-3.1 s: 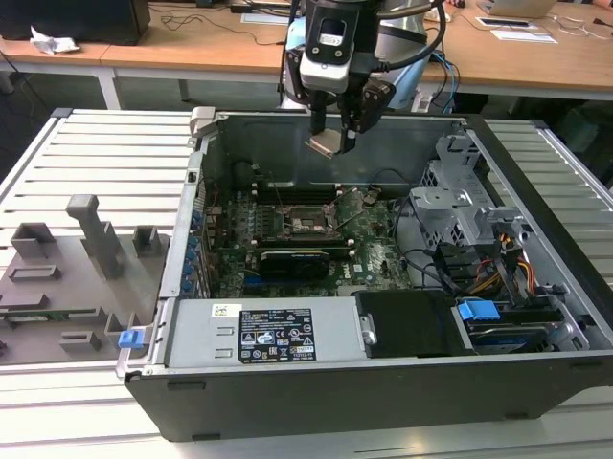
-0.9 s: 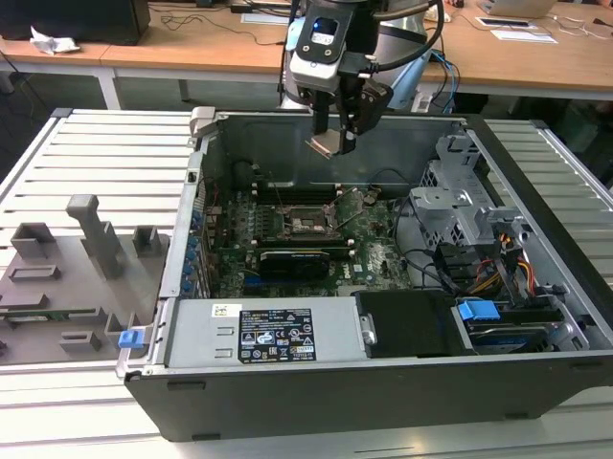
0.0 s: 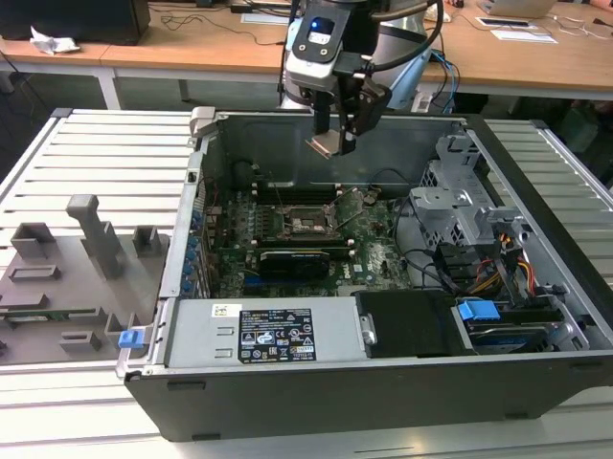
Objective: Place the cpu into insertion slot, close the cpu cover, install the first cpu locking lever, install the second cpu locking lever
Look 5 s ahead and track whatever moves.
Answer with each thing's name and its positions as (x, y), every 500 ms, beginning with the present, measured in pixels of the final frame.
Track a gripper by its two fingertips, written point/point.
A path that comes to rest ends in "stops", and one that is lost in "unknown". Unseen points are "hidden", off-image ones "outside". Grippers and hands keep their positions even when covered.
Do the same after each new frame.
gripper: (344, 154)/(323, 137) (344, 155)/(324, 137) (344, 156)/(325, 138) (343, 156)/(326, 138) (343, 157)/(327, 138) (343, 157)/(328, 138) (342, 158)/(329, 139) (341, 160)/(330, 141) (339, 160)/(328, 141) stops

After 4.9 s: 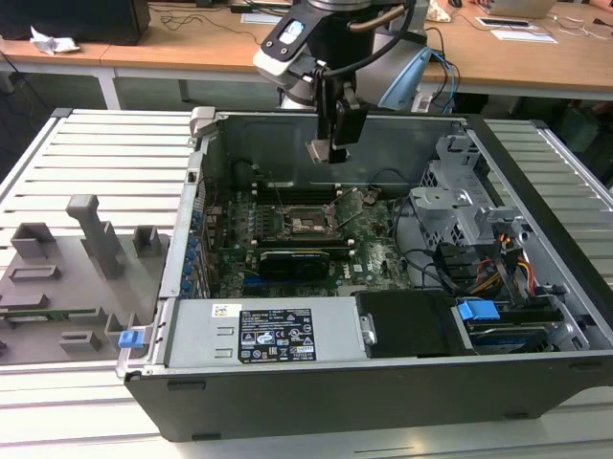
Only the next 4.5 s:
silver CPU chip: (327, 151) (326, 153) (326, 154) (326, 156) (326, 158) (325, 159) stops

